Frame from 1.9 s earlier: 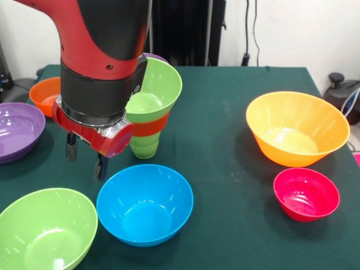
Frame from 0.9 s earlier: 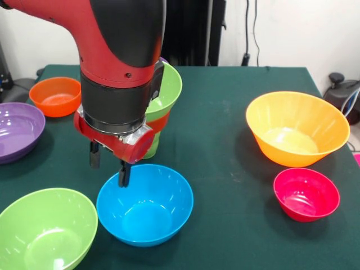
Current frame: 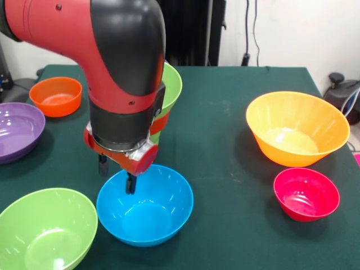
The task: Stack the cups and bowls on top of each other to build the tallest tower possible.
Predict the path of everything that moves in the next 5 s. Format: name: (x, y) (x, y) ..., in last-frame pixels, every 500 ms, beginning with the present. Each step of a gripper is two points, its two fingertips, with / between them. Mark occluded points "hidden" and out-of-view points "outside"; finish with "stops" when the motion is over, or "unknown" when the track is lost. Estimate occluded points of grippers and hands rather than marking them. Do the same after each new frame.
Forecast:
blue bowl: (145, 205) (142, 199) (140, 195) (139, 193) (153, 205) (154, 206) (154, 206) (151, 206) (141, 201) (146, 215) (148, 219)
gripper: (127, 191)/(108, 178) (126, 194)/(108, 182) (124, 198)/(107, 186) (126, 199)/(109, 187) (124, 198)/(107, 185) (115, 195)/(98, 182) (110, 198)/(92, 185) (120, 206)/(103, 194) (122, 211)/(105, 199) (115, 212)/(109, 207) (114, 213)/(109, 210)

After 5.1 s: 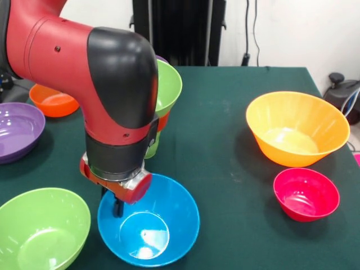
blue bowl: (148, 220) (159, 221) (169, 211) (178, 168) (187, 90) (196, 20) (184, 9) (147, 15) (135, 22) (153, 27) (163, 19)
gripper: (114, 214)/(111, 211) (118, 211)/(118, 211) (121, 200)/(121, 200) (125, 154)/(125, 154) (128, 63)/(128, 63) outside outside outside (89, 10)/(89, 10) (114, 14)/(114, 14) (124, 2)/(124, 2)

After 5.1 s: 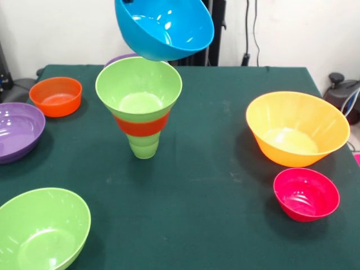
blue bowl: (164, 19) (159, 19) (148, 21) (153, 24) (162, 27) (169, 30) (168, 30) (166, 36) (166, 44) (164, 49) (153, 49)
gripper: (124, 1)/(124, 1) (120, 1)/(120, 1) (107, 5)/(107, 5) (114, 9)/(114, 9) (126, 12)/(126, 12) (130, 14)/(130, 14) (128, 16)/(128, 16) (128, 24)/(128, 24) (128, 36)/(128, 36) (126, 41)/(126, 41) (113, 40)/(113, 40)

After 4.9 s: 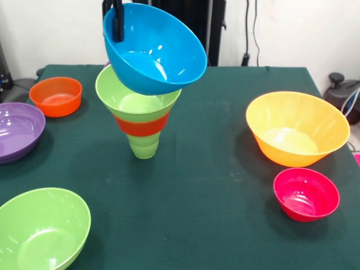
blue bowl: (154, 49) (151, 48) (151, 48) (154, 49) (157, 51) (158, 52) (158, 52) (158, 53) (156, 56) stops
gripper: (116, 41)/(116, 41) (112, 39)/(112, 39) (113, 39)/(113, 39) (115, 40)/(115, 40) (121, 44)/(121, 44) (121, 44)/(121, 44) (121, 44)/(121, 44) (120, 45)/(120, 45) (118, 48)/(118, 48) stops

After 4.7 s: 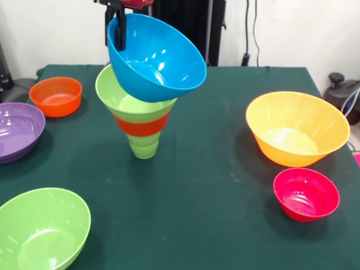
blue bowl: (156, 58) (156, 58) (156, 59) (158, 63) (160, 66) (162, 66) (159, 63) (150, 61) (147, 57) (150, 54) (152, 53)
gripper: (117, 49)/(117, 49) (117, 49)/(117, 49) (117, 49)/(117, 49) (120, 55)/(120, 55) (123, 59)/(123, 59) (125, 58)/(125, 58) (124, 55)/(124, 55) (113, 53)/(113, 53) (113, 51)/(113, 51) (117, 47)/(117, 47) (119, 46)/(119, 46)

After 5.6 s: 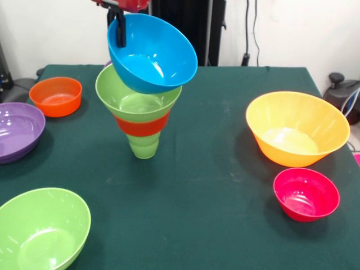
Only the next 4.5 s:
blue bowl: (152, 53) (151, 54) (153, 58) (155, 64) (155, 66) (153, 66) (152, 66) stops
gripper: (119, 46)/(119, 46) (119, 46)/(119, 46) (119, 48)/(119, 48) (121, 57)/(121, 57) (121, 59)/(121, 59) (119, 59)/(119, 59) stops

